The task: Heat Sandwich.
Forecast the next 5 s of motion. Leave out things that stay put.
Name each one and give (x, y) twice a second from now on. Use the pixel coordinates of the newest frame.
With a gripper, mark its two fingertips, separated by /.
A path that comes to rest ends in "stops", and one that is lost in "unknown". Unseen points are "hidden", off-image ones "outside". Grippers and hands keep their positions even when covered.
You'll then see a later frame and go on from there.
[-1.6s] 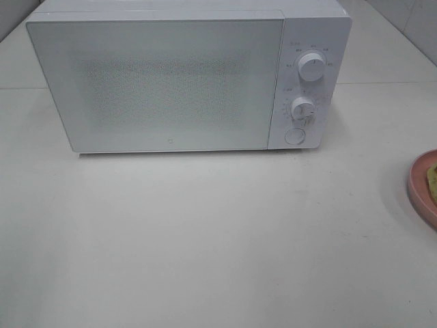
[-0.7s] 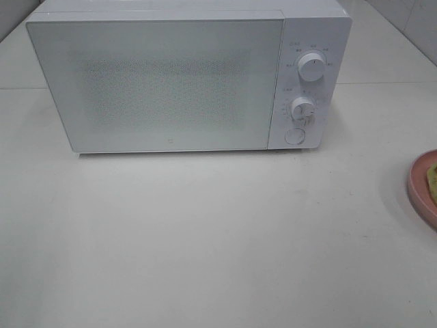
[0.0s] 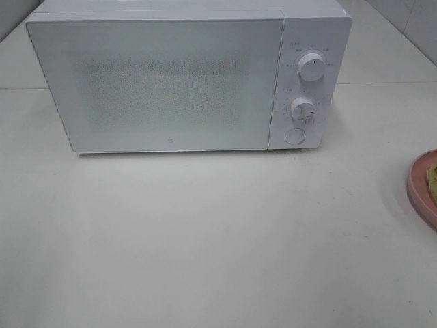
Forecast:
black robot gripper: outside outside outside (398, 85)/(401, 73) (374, 103)/(378, 93) (354, 130)/(359, 120) (322, 157)/(328, 148) (309, 169)/(315, 161) (314, 163)/(320, 148) (331, 183)/(334, 143) (334, 175)/(336, 160)

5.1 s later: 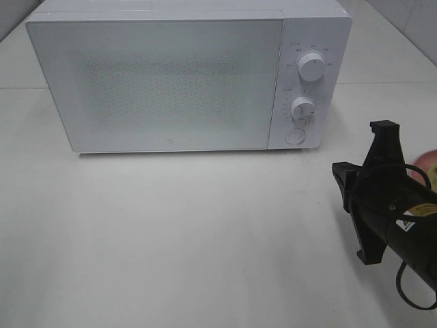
white microwave door: (162, 85) (162, 85) (162, 85) (162, 85) (162, 85) (162, 87) (155, 103) (123, 144) (96, 164) stops
black robot gripper: (334, 172)/(335, 165) (316, 162)/(318, 156) (299, 153)/(300, 147) (293, 144)/(295, 138) (292, 140)/(294, 135) (290, 139)/(292, 133) (287, 139)/(290, 133) (287, 139)/(290, 133) (288, 139)/(290, 133) (296, 140)/(298, 134) (305, 168)/(307, 163)

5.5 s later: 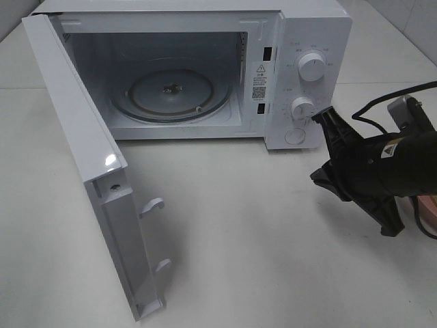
black robot gripper: (311, 180)/(312, 174) (324, 214)/(326, 206) (365, 215)/(366, 207) (401, 204)/(410, 188) (404, 207)/(422, 184) (394, 215)/(419, 189) (390, 222)/(420, 193) (405, 222)/(425, 200) (425, 216)/(431, 205) (429, 216)/(433, 205) (432, 213)/(435, 203)

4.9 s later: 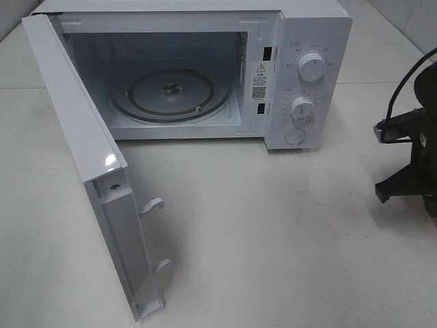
pink plate with sandwich: hidden hidden hidden hidden (406, 204) (388, 202) (349, 198) (291, 187) (251, 177) (241, 168) (243, 163)
black robot gripper: (432, 216)/(435, 206) (431, 213)/(434, 203) (429, 230)/(432, 218) (418, 238)/(420, 224) (401, 235)/(402, 218) (381, 219)/(381, 202) (354, 189)/(355, 171) (315, 167)/(314, 148) (283, 160)/(278, 141) (274, 151)/(268, 132) (281, 142)/(276, 124)

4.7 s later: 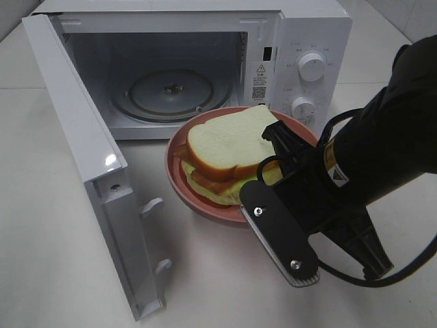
pink plate with sandwich: (243, 165) (243, 162) (226, 155) (208, 148) (188, 136) (174, 124) (166, 112) (164, 102) (164, 96) (168, 91) (168, 91)
black robot gripper: (275, 146)/(270, 127) (284, 139)/(280, 122) (269, 133)/(264, 115) (251, 125)/(246, 107) (224, 113)/(219, 96) (204, 100)/(199, 84) (192, 87)/(188, 71) (185, 75)/(182, 61) (180, 71)/(176, 59) (181, 68)/(178, 56) (180, 70)/(177, 53)

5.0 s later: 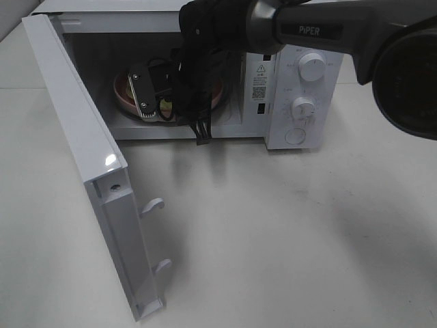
black robot gripper: (180, 70)/(177, 53) (186, 87)/(184, 53) (197, 89)/(194, 49) (210, 102)/(209, 52) (231, 144)/(238, 57) (252, 170)/(264, 58) (289, 194)/(306, 73) (350, 225)/(381, 111) outside outside outside

